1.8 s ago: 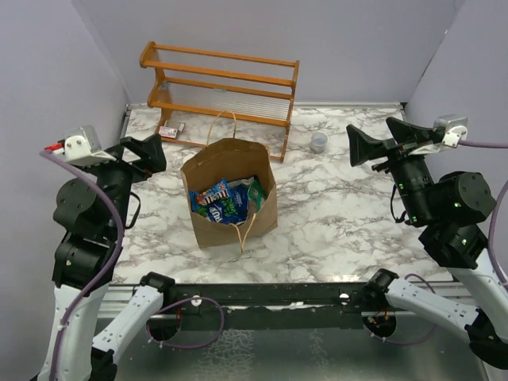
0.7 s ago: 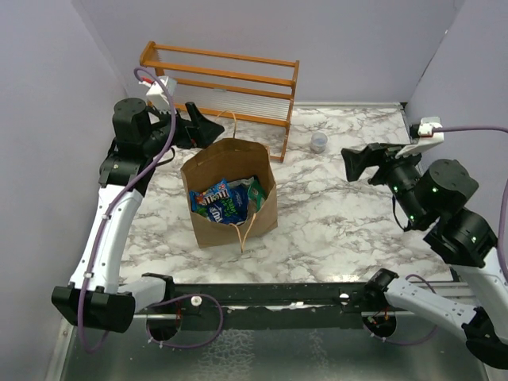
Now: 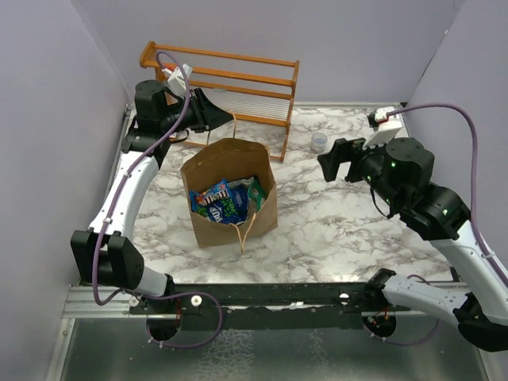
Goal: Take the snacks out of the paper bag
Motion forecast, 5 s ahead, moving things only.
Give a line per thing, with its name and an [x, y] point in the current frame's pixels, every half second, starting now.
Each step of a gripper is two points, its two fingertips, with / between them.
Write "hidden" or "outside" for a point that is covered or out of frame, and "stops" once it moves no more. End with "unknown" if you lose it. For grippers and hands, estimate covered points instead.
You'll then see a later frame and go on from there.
brown paper bag: [230, 193] [232, 190] [229, 179] [228, 180] [228, 184] [228, 184] [228, 184] [226, 181] stops
blue M&M's packet: [212, 194] [215, 192] [211, 181] stops
blue and green Burts crisp bag: [226, 206] [226, 205] [221, 193] [222, 189] stops
teal and red candy packet: hidden [235, 224] [236, 211] [238, 207] [238, 208] [237, 208] [237, 209] [240, 207] [244, 206] stops
green snack packet: [254, 194] [256, 195] [246, 181] [237, 174] [236, 174] [236, 175] stops
robot's left gripper: [228, 115]/[231, 115] [232, 109]/[232, 109] [212, 96]/[212, 96] [203, 102]/[203, 102] [206, 108]/[206, 108] [208, 109]/[208, 109] [209, 108]/[209, 108] [203, 114]/[205, 114] [194, 122]/[209, 125] [197, 113]/[212, 115] [196, 115]/[212, 114]
robot's right gripper: [321, 156]/[354, 149] [330, 164]/[363, 154] [277, 195]/[297, 179] [263, 214]/[276, 210] [265, 227]/[273, 228] [263, 229]/[266, 231] [264, 227]/[264, 227] [265, 224]/[265, 224] [267, 217]/[267, 217] stops

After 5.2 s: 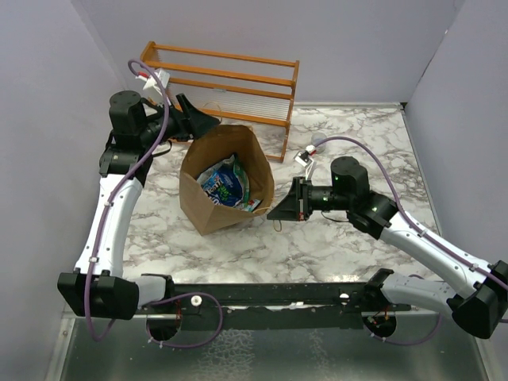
brown paper bag: [225, 179] [226, 181] [227, 182] [229, 177] [211, 175] [219, 192] stops
blue M&M's packet: [210, 182] [210, 183] [211, 184] [214, 177] [197, 174] [220, 191] [223, 194] [224, 195] [223, 195] [221, 194] [218, 193]
blue and green Burts crisp bag: [223, 189] [225, 190] [225, 190] [225, 187] [206, 175] [220, 195] [221, 197] [221, 197] [220, 195] stops
teal and red candy packet: [245, 206] [246, 206] [247, 206] [245, 200] [224, 192] hidden hidden hidden hidden hidden hidden
robot's left gripper: [207, 119]/[218, 119] [216, 117]/[221, 117] [222, 122]/[222, 122] [205, 103]/[205, 103] [203, 112]/[203, 112] [215, 137]/[215, 137] [215, 146]/[215, 146] stops
robot's right gripper: [268, 216]/[269, 216] [269, 216]/[270, 215] [270, 215]/[270, 215] [266, 200]/[267, 200] [264, 210]/[266, 209] [281, 209]/[297, 201] [246, 210]/[255, 200] [231, 201]/[240, 199] [226, 202]/[238, 204] [226, 194]/[236, 196] [224, 183]/[230, 185]

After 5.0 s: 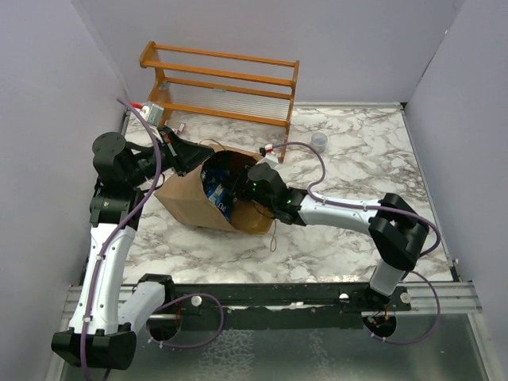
brown paper bag: [217, 190] [217, 190] [220, 194] [222, 196] [222, 196] [223, 197] stops
blue M&M's packet: [218, 193] [219, 192] [251, 190] [298, 183] [325, 183] [335, 176] [341, 175] [341, 180] [341, 184] stops
blue and green Burts crisp bag: [217, 194] [217, 194] [221, 197] [223, 199] [224, 200] [225, 202] [226, 208] stops
robot's left gripper: [214, 149]/[214, 149] [214, 150]/[214, 150] [213, 155]/[213, 155] [213, 155]/[213, 155] [213, 155]/[213, 155] [216, 160]/[216, 160] [220, 173]/[220, 173] [221, 172]/[221, 172] [219, 169]/[219, 169] stops
robot's right gripper: [224, 183]/[230, 185] [228, 184]/[229, 184] [241, 177]/[242, 177] [320, 166]/[322, 166] [334, 173]/[336, 173] [347, 168]/[348, 168] [353, 167]/[354, 169] [356, 163]/[370, 176] [337, 166]/[352, 173] [283, 211]/[295, 198] [259, 227]/[265, 210]

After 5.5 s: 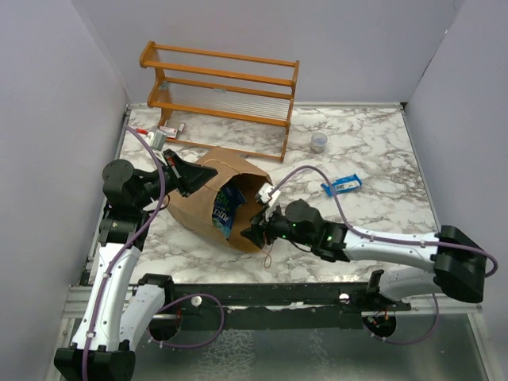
blue and green Burts crisp bag: [225, 208] [225, 209] [225, 210] [223, 210] [222, 210] [225, 207] [232, 201] [248, 179] [272, 162] [311, 139] [327, 150]
robot's left gripper: [217, 169]/[217, 169] [217, 169]/[217, 169] [217, 169]/[217, 169] [216, 168]/[216, 168] [212, 164]/[212, 164] [208, 161]/[208, 161] [205, 161]/[205, 161] stops
robot's right gripper: [242, 231]/[251, 219] [233, 208]/[247, 196] [228, 204]/[246, 189] [228, 195]/[229, 194] [231, 197]/[233, 196] [241, 195]/[243, 193] [251, 189]/[252, 188] [279, 168]/[280, 167] [301, 154]/[303, 153] [350, 131]/[353, 131] [356, 138]/[358, 138]

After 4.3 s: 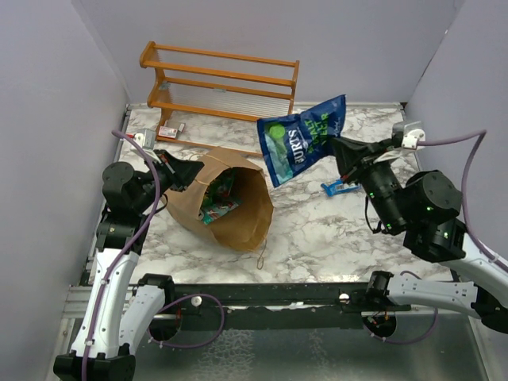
blue and green Burts crisp bag: [301, 140] [326, 138] [329, 168] [331, 187] stops
robot's left gripper: [202, 161]/[202, 161] [202, 162]/[202, 162] [203, 162]/[203, 162] [203, 161]/[203, 161] [203, 161]/[203, 161] [203, 162]/[203, 162] [204, 160]/[204, 160] [207, 166]/[207, 166] [209, 167]/[209, 167] stops
robot's right gripper: [333, 136]/[335, 135] [350, 139]/[353, 139] [348, 168]/[350, 169] [349, 194]/[351, 195] [345, 176]/[363, 187] [337, 157]/[362, 166] [304, 167]/[322, 161] [267, 209]/[275, 186] [240, 235]/[241, 209] [217, 202]/[216, 182] [212, 175]/[210, 161]

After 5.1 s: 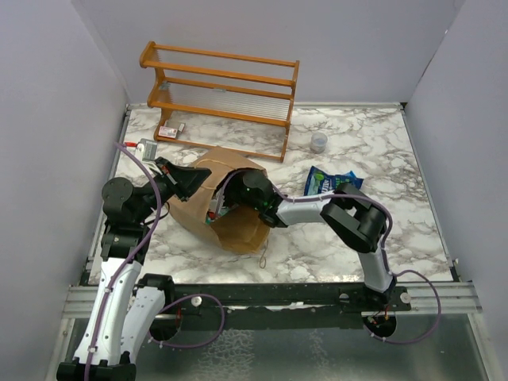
blue M&M's packet: [341, 183] [341, 183] [341, 183] [341, 183] [341, 183] hidden hidden [340, 174] [340, 172] [341, 171] hidden
blue and green Burts crisp bag: [331, 187] [331, 187] [331, 187] [331, 187] [331, 187] [331, 187] [331, 186] [331, 183] [332, 179] stops
blue and red Burts crisp bag: hidden hidden hidden [239, 214] [256, 212] [287, 180] [317, 174] [333, 201] [332, 199] [335, 213] [337, 222]
robot's right gripper: [213, 174]/[211, 161] [217, 173]/[217, 171] [224, 183]/[224, 182] [233, 199]/[233, 197] [258, 199]/[259, 197] [315, 153]/[317, 153] [339, 170]/[341, 170] [347, 195]/[348, 196] [348, 193]/[359, 199] [348, 177]/[372, 190] [334, 174]/[358, 180]

